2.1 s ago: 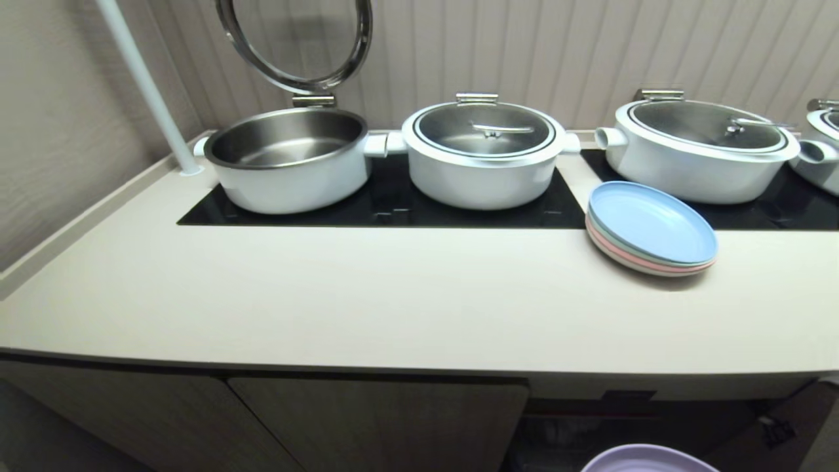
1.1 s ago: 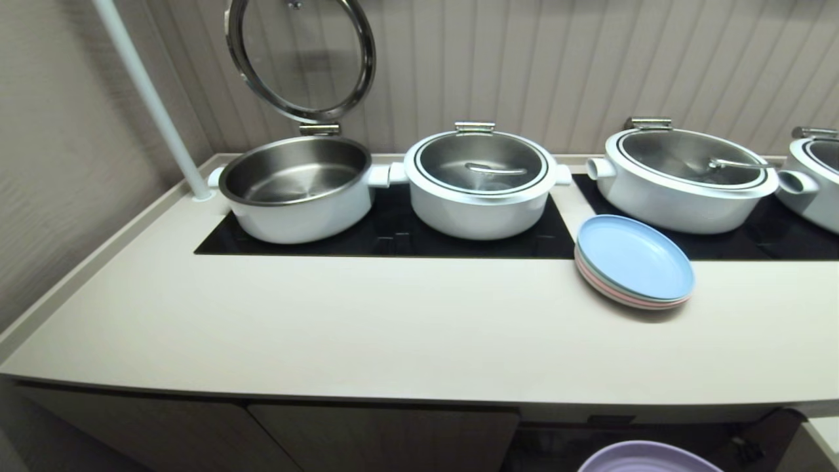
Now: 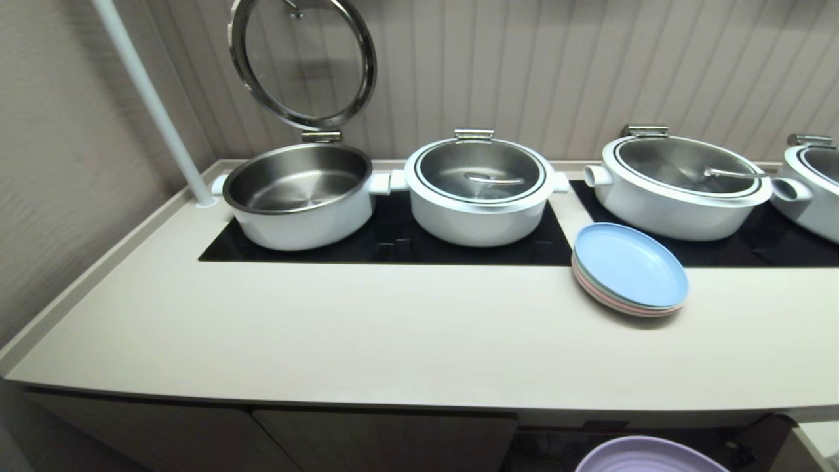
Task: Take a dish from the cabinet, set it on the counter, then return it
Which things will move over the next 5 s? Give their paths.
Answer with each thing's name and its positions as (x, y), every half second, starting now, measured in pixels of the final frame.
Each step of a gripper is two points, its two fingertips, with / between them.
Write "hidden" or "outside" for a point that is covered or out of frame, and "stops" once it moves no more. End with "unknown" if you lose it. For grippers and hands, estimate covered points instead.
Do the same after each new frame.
purple plate: (658, 471) (658, 471) (658, 471) (657, 471) (658, 471) (658, 471) (658, 471) (658, 471) (659, 466) (659, 460) (637, 428)
robot's right gripper: outside outside outside outside outside outside outside outside outside outside (727, 422)/(730, 422)

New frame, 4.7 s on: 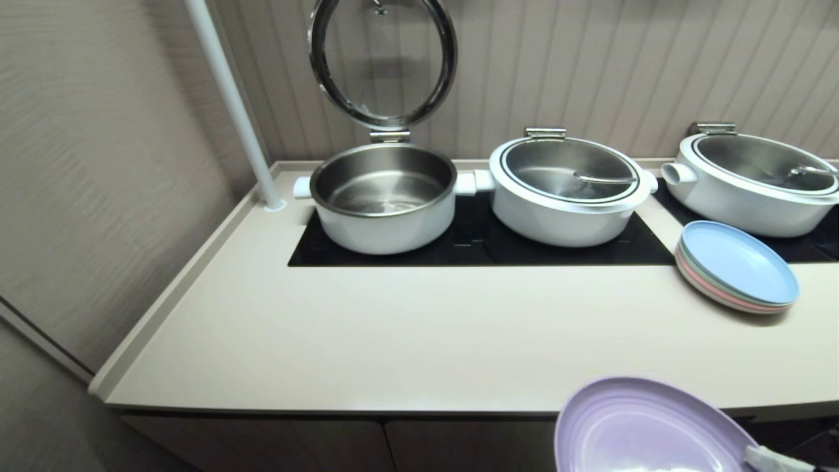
purple plate: (659, 458) (618, 403) (575, 351) (549, 333) (541, 323) (537, 316) stops
robot's right gripper: (751, 456)/(755, 457) (699, 393)/(703, 394) (638, 338)/(641, 339) (609, 329)/(612, 330) (597, 319)/(600, 320) (595, 322)/(598, 323) (585, 318)/(608, 326) (583, 307)/(630, 322) (585, 288)/(644, 294) (624, 295)/(659, 297) (696, 296)/(699, 296)

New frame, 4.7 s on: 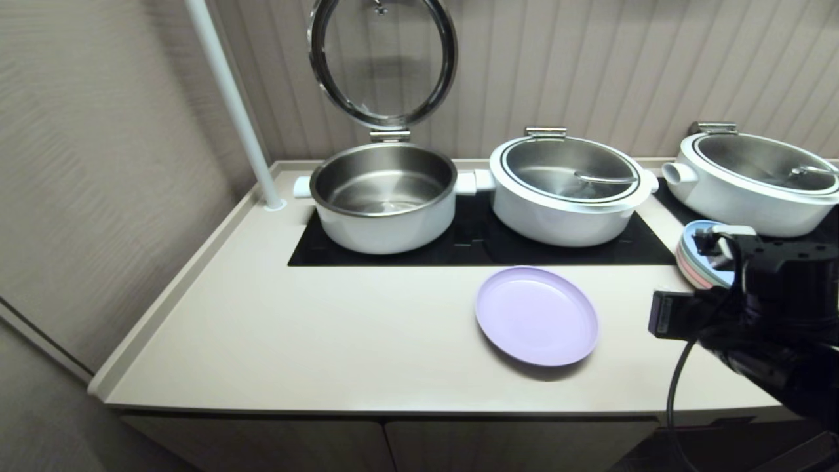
robot's right gripper: (659, 295)/(662, 295) (749, 307)/(752, 307) outside outside outside outside outside outside outside outside (783, 299)/(786, 299)

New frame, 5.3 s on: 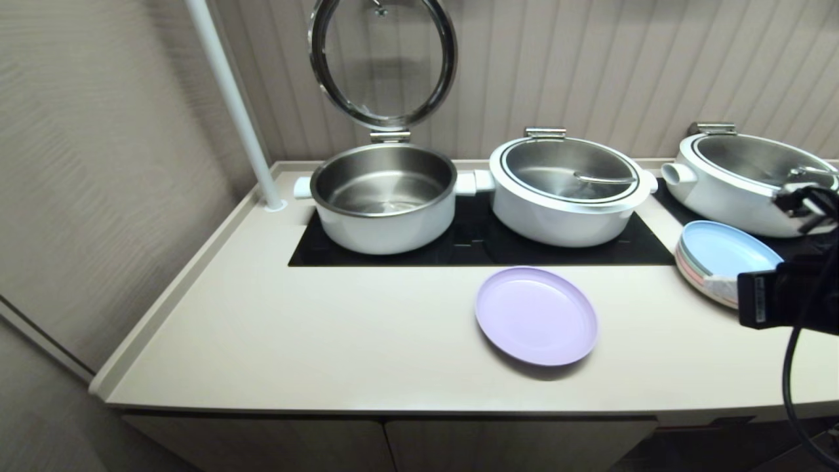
purple plate: (537, 316) (537, 316) (537, 316) (537, 316) (537, 316) (537, 316) (537, 316) (537, 316) (537, 316) (537, 315) (522, 304)
robot's right gripper: (708, 286)/(710, 286) (664, 330)/(667, 329) (621, 311)/(623, 311) (584, 300)/(612, 298) (561, 305)/(606, 302) (546, 306)/(596, 305) (544, 309)/(596, 307) (544, 307)/(597, 306) (545, 306)/(599, 304) (559, 303)/(588, 302) (573, 299)/(576, 299)

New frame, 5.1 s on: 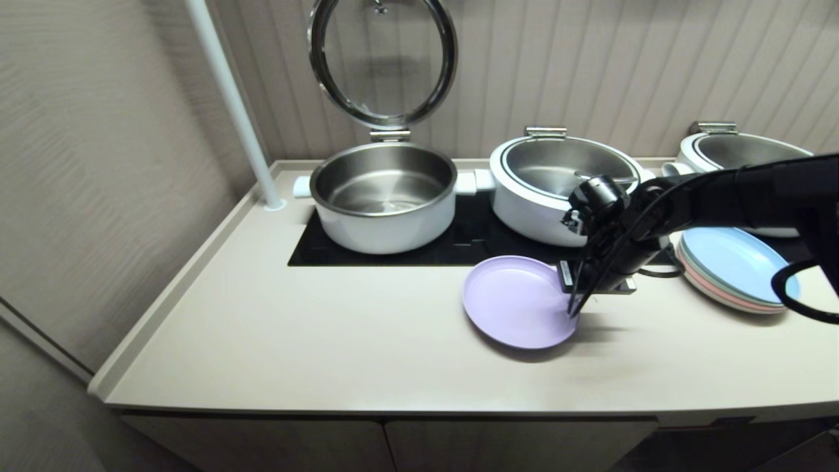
purple plate: (520, 303) (523, 304) (529, 306) (543, 317) (575, 341) (613, 374) (649, 426) (663, 465) (662, 471) stops
robot's right gripper: (573, 298)/(576, 298) (575, 300)/(578, 301) (584, 300)/(587, 301) (605, 313)/(608, 314) (635, 324)/(639, 324) (689, 361)/(694, 362) (747, 434)/(752, 435) outside outside outside outside

